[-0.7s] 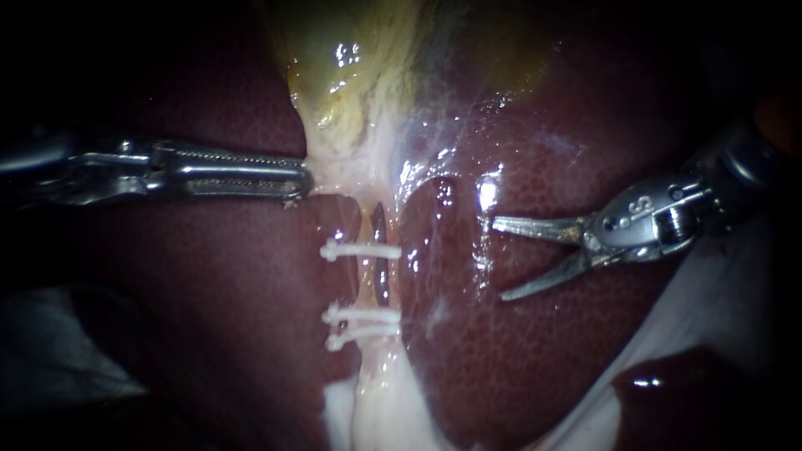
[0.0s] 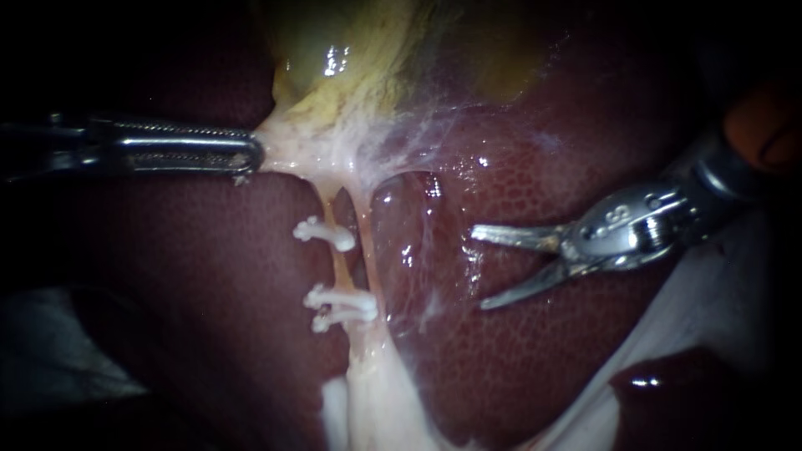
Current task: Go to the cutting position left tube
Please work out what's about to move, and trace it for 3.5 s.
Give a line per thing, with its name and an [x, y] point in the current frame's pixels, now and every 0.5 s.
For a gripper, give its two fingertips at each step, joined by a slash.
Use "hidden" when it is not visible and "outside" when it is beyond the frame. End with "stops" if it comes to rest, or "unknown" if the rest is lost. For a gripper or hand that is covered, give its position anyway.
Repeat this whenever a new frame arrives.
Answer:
duct with white clips: [342, 264] [342, 264] [342, 264] [340, 264] [335, 266] [326, 271] [319, 277] [318, 278]
right gripper: [472, 232]/[481, 306] [394, 253]/[395, 322] [353, 261]/[351, 325] [336, 259]/[338, 321] [293, 259]/[296, 317] [257, 260]/[255, 315] [240, 266]/[238, 321] [236, 268]/[233, 323]

